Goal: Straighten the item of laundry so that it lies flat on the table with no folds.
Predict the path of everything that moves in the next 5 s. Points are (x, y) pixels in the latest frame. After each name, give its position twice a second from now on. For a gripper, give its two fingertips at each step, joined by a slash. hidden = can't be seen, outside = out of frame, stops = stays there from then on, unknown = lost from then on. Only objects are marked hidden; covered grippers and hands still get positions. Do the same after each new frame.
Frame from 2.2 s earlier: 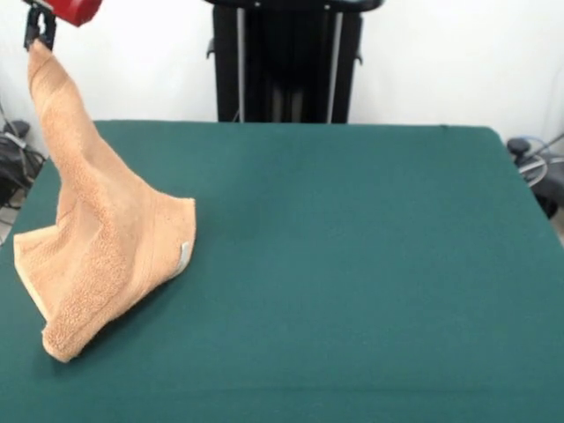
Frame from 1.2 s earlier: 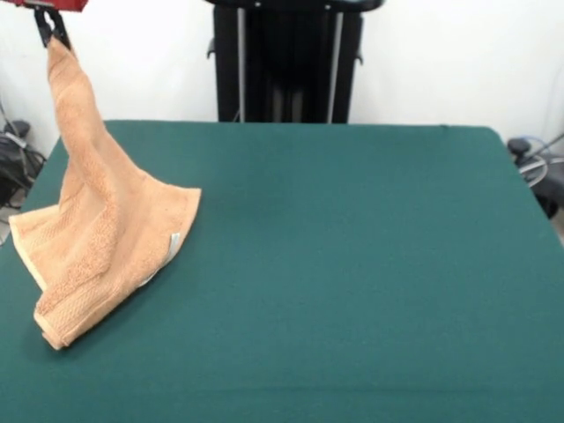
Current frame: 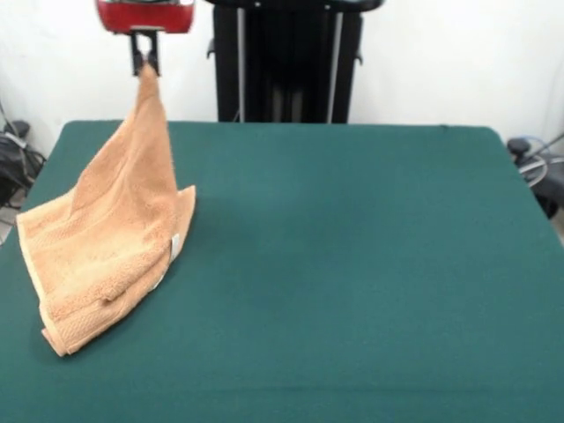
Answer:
orange towel: (107, 231) (137, 223) (167, 216) (180, 211) (171, 208) (154, 187) (139, 164) (119, 139) (96, 128) (75, 118) (61, 108)
robot gripper: (138, 75)/(156, 76) (199, 82)/(215, 83) (256, 88)/(273, 90) (264, 87)/(281, 89) (202, 71)/(218, 73) (117, 38)/(132, 41) (84, 17)/(100, 18) outside outside outside outside

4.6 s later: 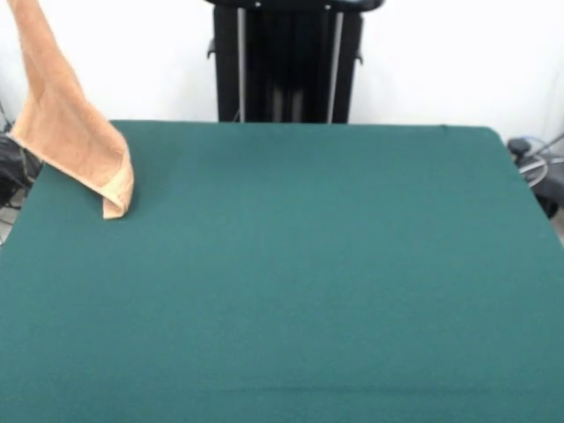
orange towel: (70, 116) (58, 107) (51, 99) (64, 104) (77, 106) (94, 107) (118, 111) (139, 115) (142, 121) (149, 127) (161, 133)
robot gripper: outside outside outside outside (142, 11)/(160, 17) (165, 17)/(183, 22) (199, 26)/(216, 31) (211, 42)/(229, 45) (216, 62)/(235, 64) (229, 84)/(247, 86) (250, 110)/(266, 112)

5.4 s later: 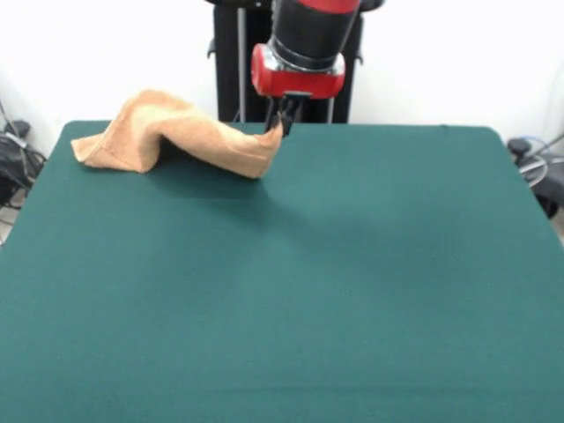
orange towel: (172, 137) (188, 145) (202, 154) (212, 163) (217, 170) (220, 171) (227, 174) (229, 177) (230, 177) (234, 182) (239, 188)
robot gripper: (268, 133)/(285, 136) (291, 147)/(308, 149) (315, 157)/(332, 159) (335, 169)/(352, 170) (346, 181)/(362, 182) (350, 184)/(366, 186) (360, 188)/(375, 192) (360, 198)/(375, 203) (362, 196)/(377, 202) (363, 205)/(378, 211) (355, 214)/(385, 223)

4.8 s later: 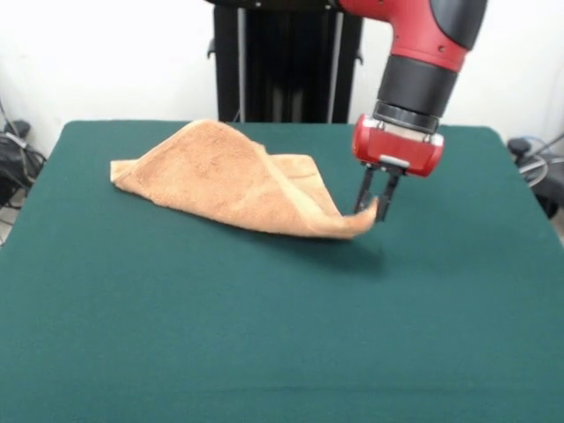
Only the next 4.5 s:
robot gripper: (358, 213)/(380, 220) (350, 214)/(394, 226) (344, 210)/(388, 222) (255, 146)/(298, 159) (225, 131)/(267, 142) (245, 144)/(284, 154) (257, 135)/(294, 143) (244, 120)/(282, 126) (251, 124)/(287, 130) (257, 130)/(292, 138)

